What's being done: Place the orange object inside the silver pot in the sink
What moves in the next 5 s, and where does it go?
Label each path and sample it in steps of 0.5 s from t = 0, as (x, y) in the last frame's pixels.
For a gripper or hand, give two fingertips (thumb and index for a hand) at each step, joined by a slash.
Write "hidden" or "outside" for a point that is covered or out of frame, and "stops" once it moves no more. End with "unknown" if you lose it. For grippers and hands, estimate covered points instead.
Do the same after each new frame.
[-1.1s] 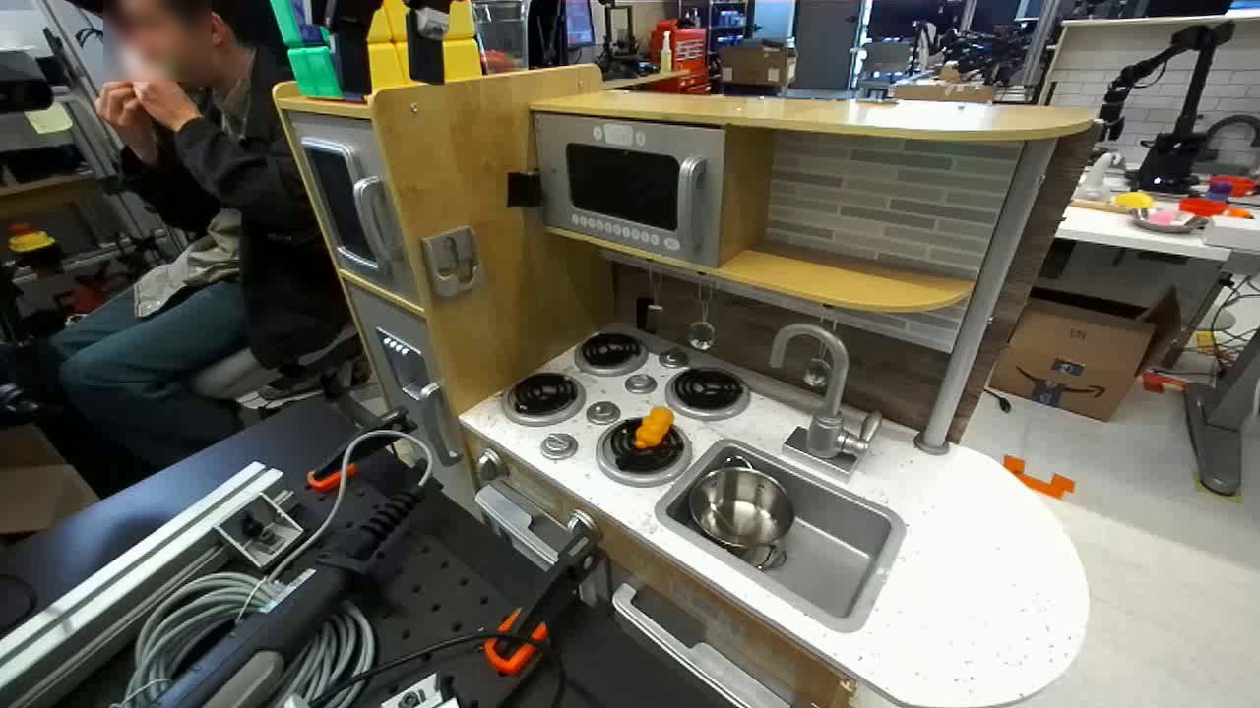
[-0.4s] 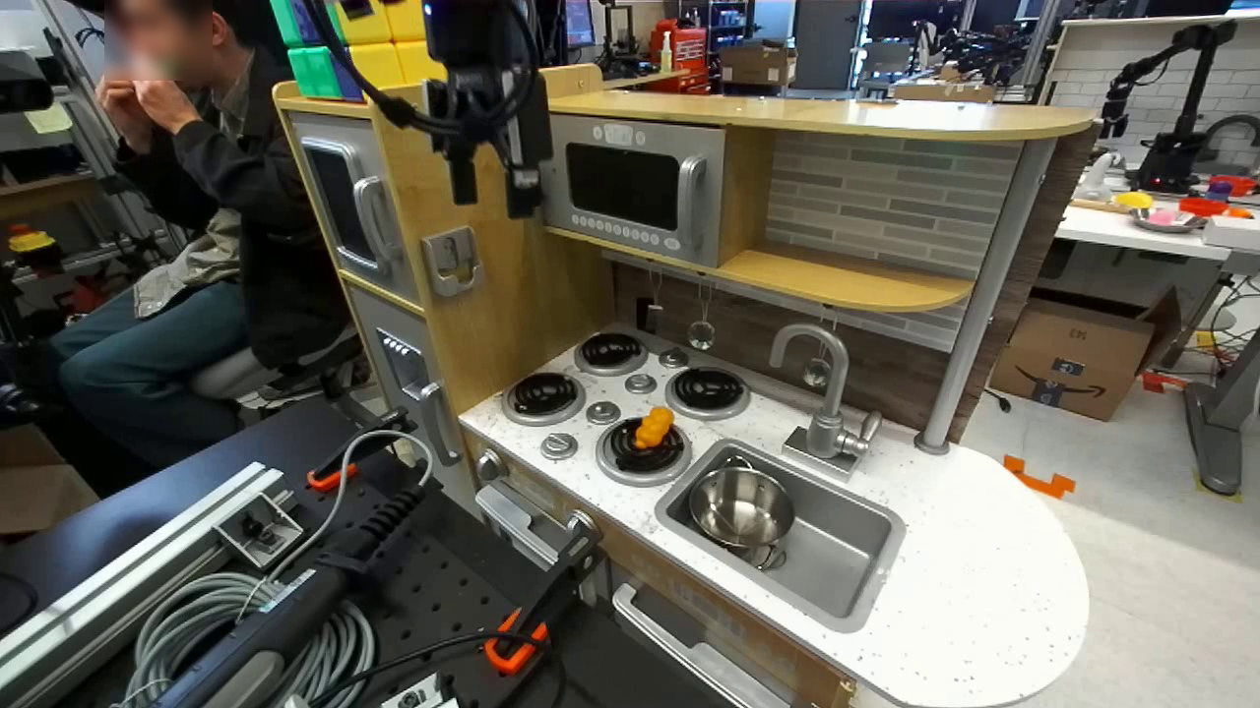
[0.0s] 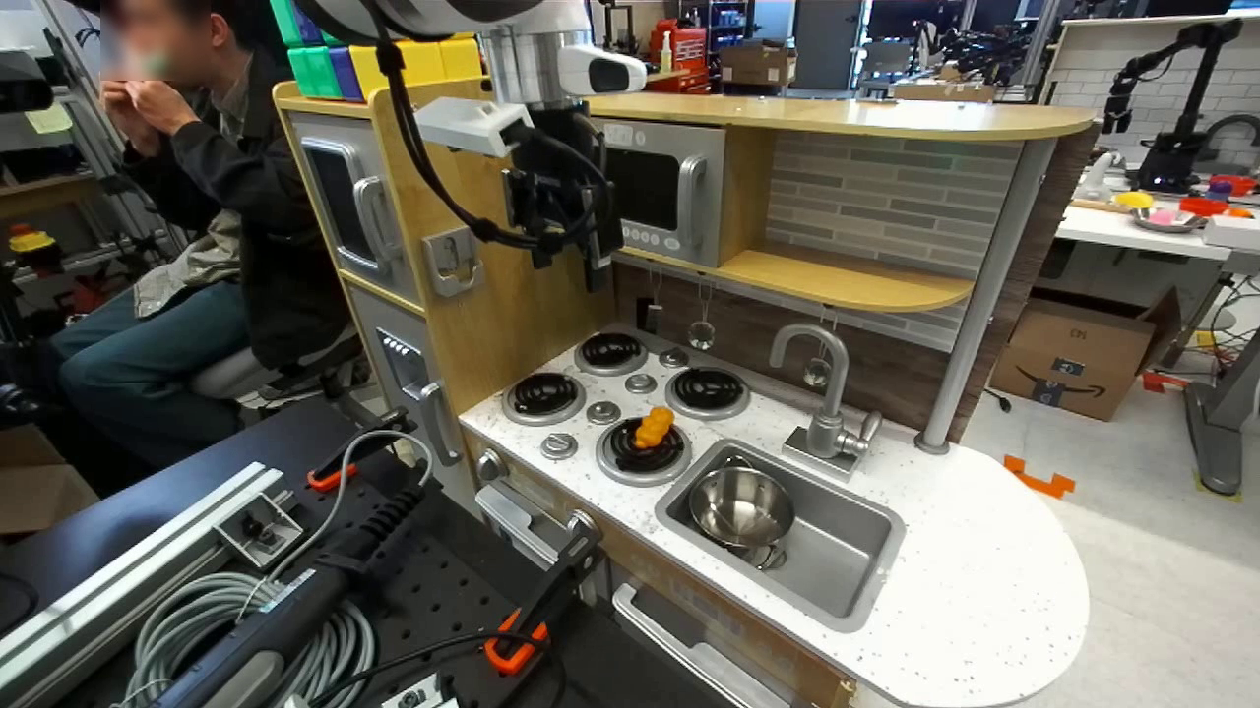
orange toy food piece: (654, 427) (654, 427) (654, 427) (654, 427) (654, 427) (654, 427) (652, 424) (666, 429) (700, 446) (735, 462) (742, 480)
human hand on the left: (130, 92)/(124, 81) (89, 115)/(73, 100) (116, 187)/(97, 179) (114, 186)/(93, 179) (111, 185)/(90, 179) (110, 185)/(88, 179) (107, 186)/(86, 181) stops
human hand on the right: (138, 90)/(130, 81) (97, 136)/(79, 139) (134, 203)/(120, 210) (132, 202)/(118, 210) (129, 201)/(115, 209) (128, 201)/(114, 208) (128, 203)/(112, 209) (128, 205)/(112, 211) (129, 207)/(112, 212) (130, 208)/(112, 214) (150, 211)/(135, 219)
gripper: (598, 288)/(548, 267) (617, 290)/(567, 269) (653, 322)/(602, 309) (688, 400)/(637, 398) (678, 413)/(637, 393) (684, 427)/(648, 396) (662, 432)/(636, 405) (676, 423)/(662, 405) (732, 452)/(720, 431) (773, 491)/(766, 468) (752, 496)/(749, 474)

